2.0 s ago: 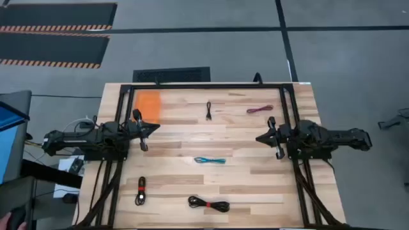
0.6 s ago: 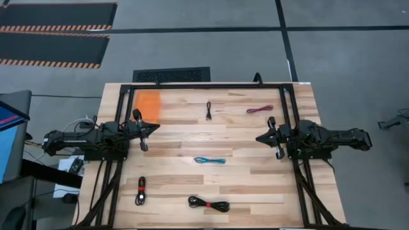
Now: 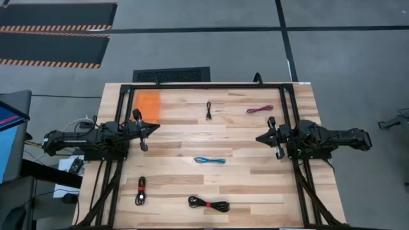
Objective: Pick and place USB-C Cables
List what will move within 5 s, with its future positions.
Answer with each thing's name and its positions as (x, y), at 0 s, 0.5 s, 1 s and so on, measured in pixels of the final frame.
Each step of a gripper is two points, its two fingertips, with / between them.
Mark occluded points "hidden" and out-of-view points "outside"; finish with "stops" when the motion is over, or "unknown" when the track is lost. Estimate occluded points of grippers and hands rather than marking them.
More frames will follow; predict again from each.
robot's left gripper: (160, 126)/(160, 126) (160, 126)/(160, 126) (160, 126)/(160, 126) (160, 126)/(160, 126) (160, 126)/(160, 126) (160, 125)/(160, 125) (159, 123)/(159, 123) (163, 119)/(164, 122) (184, 111)/(187, 115) (199, 110)/(202, 115) (197, 115)/(200, 121)
robot's right gripper: (256, 140)/(255, 138) (256, 140)/(255, 138) (256, 140)/(255, 138) (256, 140)/(255, 138) (256, 140)/(255, 138) (256, 130)/(256, 128) (260, 123)/(260, 121) (254, 120)/(254, 118) (246, 117)/(246, 116) (243, 118)/(244, 117) (241, 111)/(242, 110)

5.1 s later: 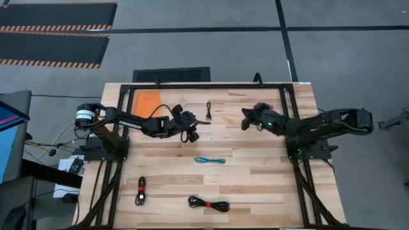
purple coiled cable: (260, 109) hidden (260, 109) (260, 109) (262, 111) (262, 113) (255, 117) (238, 118) (206, 112) (176, 109) (157, 107)
robot's left gripper: (196, 117)/(199, 122) (179, 113)/(182, 118) (165, 111)/(168, 116) (164, 109)/(168, 115) (165, 107)/(169, 112) (165, 105)/(169, 111) (165, 105)/(168, 111) (164, 106)/(168, 112) (160, 104)/(164, 110) (146, 97)/(150, 102) (141, 98)/(146, 104)
robot's right gripper: (240, 110)/(242, 109) (248, 118)/(251, 113) (254, 120)/(256, 115) (255, 112)/(256, 108) (258, 116)/(259, 112) (255, 113)/(255, 113) (249, 118)/(249, 118) (233, 118)/(233, 118) (201, 110)/(201, 110) (172, 109)/(172, 109) (152, 100)/(152, 100)

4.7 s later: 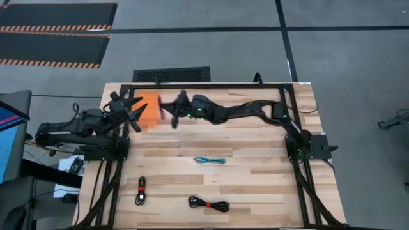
purple coiled cable: (161, 108) (154, 106) (152, 105) (153, 108) stops
robot's left gripper: (143, 98)/(147, 103) (142, 99)/(146, 104) (142, 99)/(146, 104) (142, 99)/(146, 104) (142, 99)/(146, 105) (147, 106)/(149, 112) (148, 111)/(151, 117) (148, 112)/(151, 117) (148, 111)/(151, 117) (154, 106)/(157, 112) (158, 106)/(162, 111)
robot's right gripper: (160, 105)/(160, 105) (151, 101)/(151, 101) (152, 103)/(152, 103) (154, 105)/(155, 103) (155, 111)/(156, 109) (167, 116)/(168, 114) (175, 123)/(176, 121) (184, 139)/(184, 137) (197, 126)/(199, 124) (206, 120)/(208, 117) (207, 117)/(211, 113)

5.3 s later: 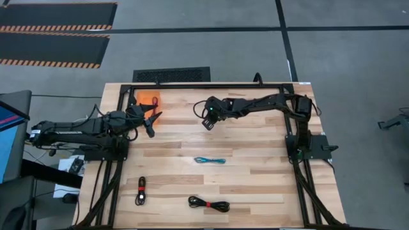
small black coiled cable: hidden hidden hidden (205, 111) (196, 116) (179, 131) (180, 126) (177, 128) (173, 120) (168, 112) (162, 107)
robot's left gripper: (158, 105)/(162, 111) (158, 105)/(162, 111) (158, 105)/(161, 110) (158, 105)/(161, 110) (157, 105)/(161, 110) (165, 121)/(166, 127) (165, 119)/(166, 126) (171, 120)/(172, 130) (174, 125)/(174, 125) (170, 116)/(170, 116) (151, 100)/(151, 100)
robot's right gripper: (207, 117)/(210, 114) (207, 117)/(209, 114) (209, 117)/(211, 115) (210, 117)/(211, 117) (202, 115)/(202, 115) (188, 134)/(188, 134) (190, 127)/(190, 127) (189, 128)/(189, 128) (188, 130)/(188, 129) (191, 121)/(194, 116) (198, 118)/(202, 112)

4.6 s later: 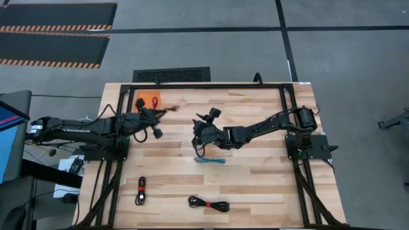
small black coiled cable: (167, 111) (160, 106) (153, 101) (147, 97) (146, 96) (145, 95) (146, 99) (150, 109) stops
robot's left gripper: (166, 110)/(166, 111) (149, 99)/(149, 99) (145, 98)/(145, 98) (145, 102)/(145, 102) (147, 103)/(147, 103) (146, 101)/(146, 101) (145, 99)/(151, 102) (154, 100)/(159, 105) (161, 109)/(164, 116) (175, 126)/(175, 135) (174, 149)/(173, 159)
robot's right gripper: (193, 119)/(197, 113) (198, 118)/(202, 113) (198, 118)/(203, 112) (198, 118)/(202, 113) (198, 119)/(203, 113) (199, 119)/(203, 113) (199, 119)/(203, 113) (197, 125)/(201, 119) (190, 147)/(191, 140) (188, 162)/(189, 156) (187, 175)/(189, 169)

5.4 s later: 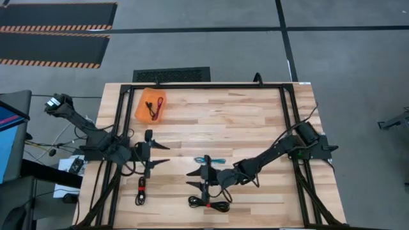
blue coiled cable: (210, 160) (210, 160) (210, 160) (210, 160) (209, 160) (205, 158) (188, 146) (172, 126) (152, 107) (151, 104) (153, 102)
robot's left gripper: (170, 149)/(170, 159) (165, 139)/(167, 147) (158, 139)/(161, 147) (160, 140)/(163, 148) (165, 139)/(168, 147) (167, 140)/(170, 148) (161, 135)/(164, 143) (146, 124)/(151, 131) stops
robot's right gripper: (185, 183)/(186, 175) (159, 185)/(161, 173) (180, 177)/(183, 165) (206, 165)/(209, 155) (210, 164)/(214, 157) (208, 161)/(209, 159) (188, 146)/(189, 146) (172, 130)/(173, 130) (154, 111)/(155, 110) (153, 106)/(153, 106) (153, 103)/(155, 103)

